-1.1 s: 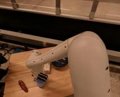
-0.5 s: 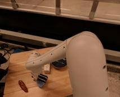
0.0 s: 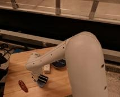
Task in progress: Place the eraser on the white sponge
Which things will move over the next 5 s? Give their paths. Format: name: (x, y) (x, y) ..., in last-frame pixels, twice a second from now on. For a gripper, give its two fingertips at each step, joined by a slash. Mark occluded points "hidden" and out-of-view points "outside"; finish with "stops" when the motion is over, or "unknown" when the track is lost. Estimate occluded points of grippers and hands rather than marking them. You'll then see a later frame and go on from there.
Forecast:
blue and black striped eraser: (43, 81) (43, 81) (43, 81) (43, 82) (43, 82) (43, 82) (43, 82) stops
robot's right gripper: (38, 78)/(39, 77) (38, 78)/(39, 78) (38, 79)/(39, 78) (37, 81)/(39, 77) (36, 82)/(39, 78) (37, 82)/(39, 78) (37, 83)/(39, 79) (37, 83)/(39, 79) (37, 83)/(39, 79) (37, 83)/(39, 79) (36, 85)/(40, 78)

